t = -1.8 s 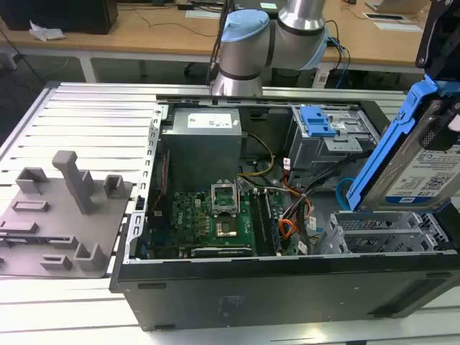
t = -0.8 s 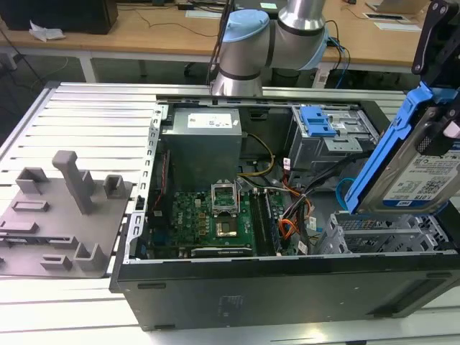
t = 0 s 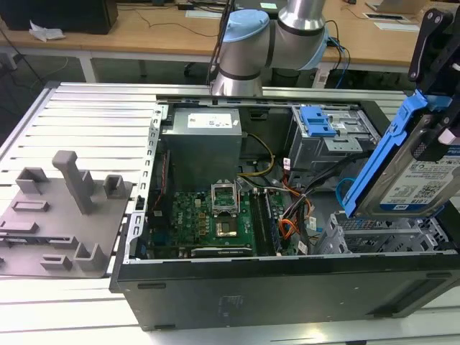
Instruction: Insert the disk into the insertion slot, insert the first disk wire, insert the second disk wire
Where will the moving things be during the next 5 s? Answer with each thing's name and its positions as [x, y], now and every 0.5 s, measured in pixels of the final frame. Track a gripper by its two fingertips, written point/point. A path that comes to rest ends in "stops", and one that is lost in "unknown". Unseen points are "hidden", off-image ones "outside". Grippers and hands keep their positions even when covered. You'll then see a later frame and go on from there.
hard disk in blue caddy: [422, 163] [418, 168] [415, 173] [423, 172] [427, 172] [428, 172] [428, 175] [426, 179] [421, 182] [414, 182] [408, 185]
gripper: [407, 139]/[421, 158] [404, 144]/[418, 163] [401, 149]/[415, 169] [408, 148]/[422, 167] [414, 147]/[428, 166] [414, 148]/[428, 167] [414, 151]/[427, 170] [413, 154]/[426, 172] [409, 159]/[422, 178] [398, 158]/[410, 177] [394, 160]/[406, 178]

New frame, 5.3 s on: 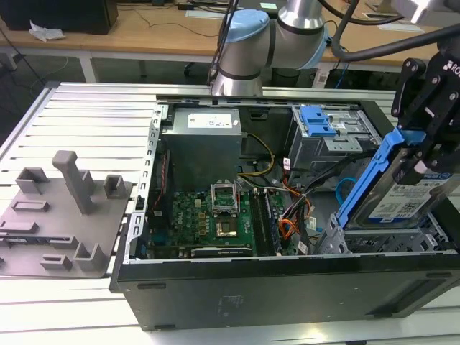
hard disk in blue caddy: [405, 186] [398, 192] [394, 195] [393, 196] [379, 217] [366, 237] [363, 241] stops
gripper: [391, 164]/[402, 182] [385, 172]/[395, 190] [382, 176]/[392, 194] [382, 176]/[392, 194] [380, 169]/[397, 200] [380, 169]/[397, 200] [377, 173]/[394, 204] [376, 177]/[392, 207] [375, 183]/[386, 205] [377, 198]/[377, 198] [373, 206]/[373, 206]

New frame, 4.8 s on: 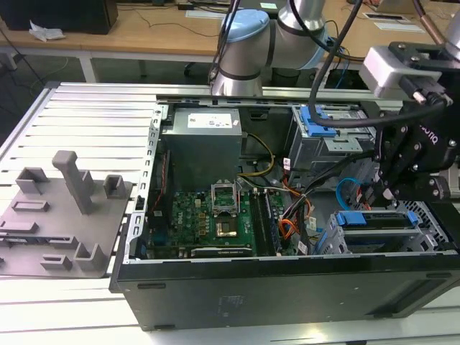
gripper: [374, 204]/[375, 204] [371, 209]/[371, 209] [371, 209]/[371, 209] [371, 209]/[371, 209] [381, 209]/[381, 209] [398, 208]/[398, 209] [410, 208]/[410, 208] [422, 207]/[422, 208] [427, 202]/[428, 203] [425, 197]/[425, 197] [418, 186]/[418, 187]

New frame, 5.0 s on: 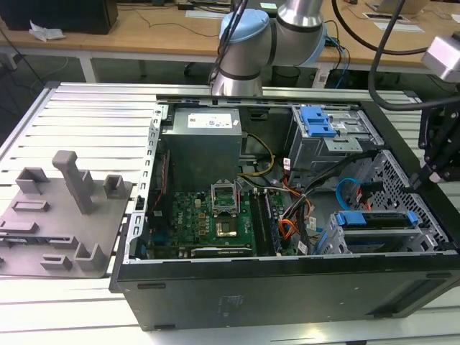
gripper: [418, 186]/[418, 187] [413, 185]/[414, 185] [411, 185]/[411, 185] [404, 186]/[404, 186] [402, 186]/[402, 186] [400, 182]/[405, 190] [385, 177]/[390, 185] [377, 176]/[381, 184] [372, 182]/[376, 190] [373, 184]/[375, 188] [379, 186]/[381, 189]

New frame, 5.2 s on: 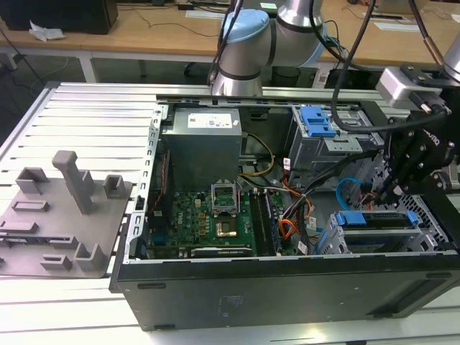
red and orange disk wire with black connector: [374, 199] [376, 201] [378, 203] [380, 205] stops
gripper: [383, 194]/[385, 197] [393, 207]/[395, 210] [394, 208]/[396, 211] [395, 208]/[397, 212] [395, 209]/[397, 213] [394, 212]/[396, 215] [393, 212]/[395, 216] [398, 202]/[403, 210] [408, 196]/[408, 196] [407, 196]/[408, 196] [396, 196]/[396, 196]

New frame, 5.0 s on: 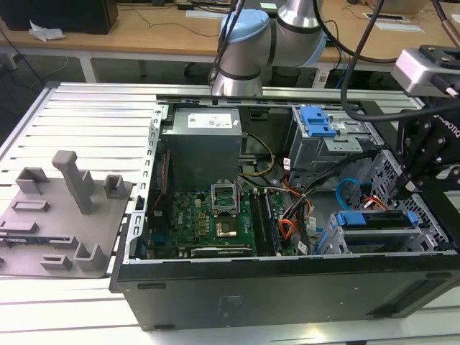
gripper: [396, 196]/[396, 196] [388, 196]/[388, 197] [380, 197]/[380, 197] [378, 197]/[378, 197] [378, 197]/[378, 197] [378, 197]/[378, 197] [373, 187]/[383, 207] [374, 186]/[384, 205] [378, 179]/[389, 199] [373, 172]/[384, 190] [367, 164]/[378, 181]

